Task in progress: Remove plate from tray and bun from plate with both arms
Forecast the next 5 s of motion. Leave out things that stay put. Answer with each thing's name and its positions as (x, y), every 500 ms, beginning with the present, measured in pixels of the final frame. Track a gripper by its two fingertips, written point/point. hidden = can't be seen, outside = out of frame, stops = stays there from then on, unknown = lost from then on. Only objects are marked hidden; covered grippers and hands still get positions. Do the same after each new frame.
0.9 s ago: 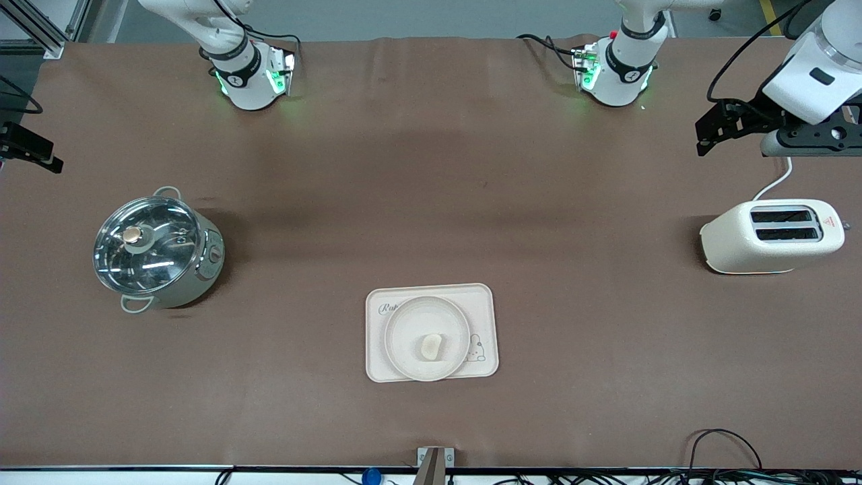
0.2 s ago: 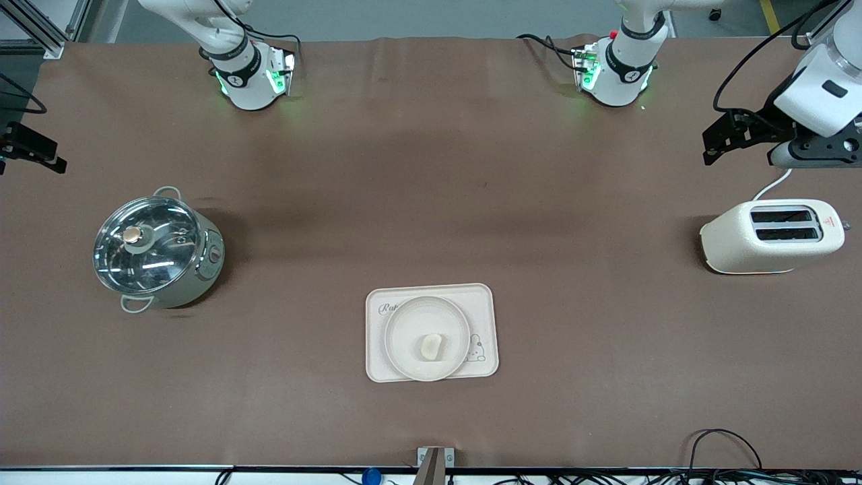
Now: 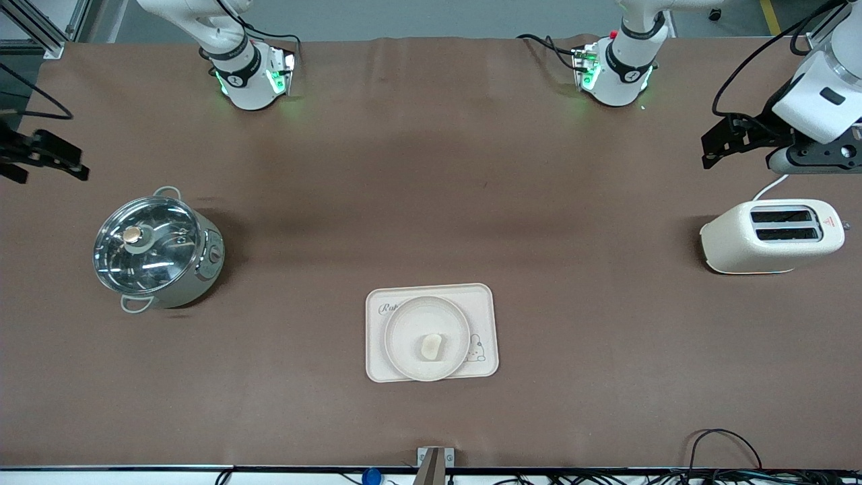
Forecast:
round cream plate: (427, 338) (427, 338) (427, 338) (427, 338) (427, 338) (427, 338) (427, 337) (430, 337) (430, 324) (426, 281) (425, 246)
small pale bun: (431, 346) (431, 346) (431, 346) (431, 346) (431, 346) (431, 346) (430, 344) (434, 347) (435, 334) (431, 291) (432, 255)
robot's left gripper: (706, 165)/(764, 165) (703, 171)/(760, 171) (696, 200)/(751, 200) (682, 229)/(733, 227) (665, 247)/(713, 241) (662, 249)/(709, 243) (662, 249)/(709, 243) (657, 249)/(704, 243) (622, 245)/(669, 238) (541, 234)/(581, 217) (484, 240)/(515, 217)
robot's right gripper: (28, 176)/(84, 174) (156, 238)/(203, 243) (285, 297)/(322, 309) (363, 314)/(396, 325) (352, 324)/(388, 331) (375, 324)/(405, 329) (385, 331)/(388, 332) (388, 335)/(389, 336) (388, 327)/(390, 328) (381, 273)/(383, 273) (389, 239)/(391, 238)

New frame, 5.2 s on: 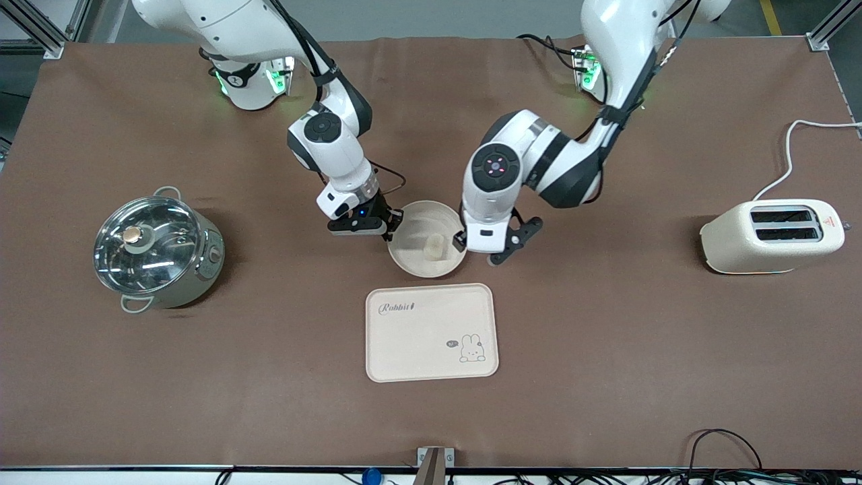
small pale bun: (434, 248) (433, 250) (432, 251) (432, 251) (442, 260) (511, 283) (595, 302) (616, 313) (615, 325) (621, 334) (621, 334)
robot's left gripper: (466, 244)/(493, 220) (434, 246)/(455, 226) (425, 255)/(443, 235) (423, 254)/(438, 237) (425, 254)/(428, 251) (513, 284)/(515, 281) (610, 307)/(612, 304) (611, 315)/(620, 300) (617, 331)/(635, 300) (620, 329)/(641, 298) (689, 280)/(734, 268)
robot's right gripper: (389, 237)/(390, 237) (384, 237)/(390, 237) (348, 239)/(380, 242) (252, 217)/(293, 225) (137, 194)/(188, 198) (58, 180)/(115, 183) (23, 178)/(84, 182) (15, 191)/(76, 194) (5, 188)/(67, 190) (30, 172)/(88, 172) (27, 162)/(84, 163)

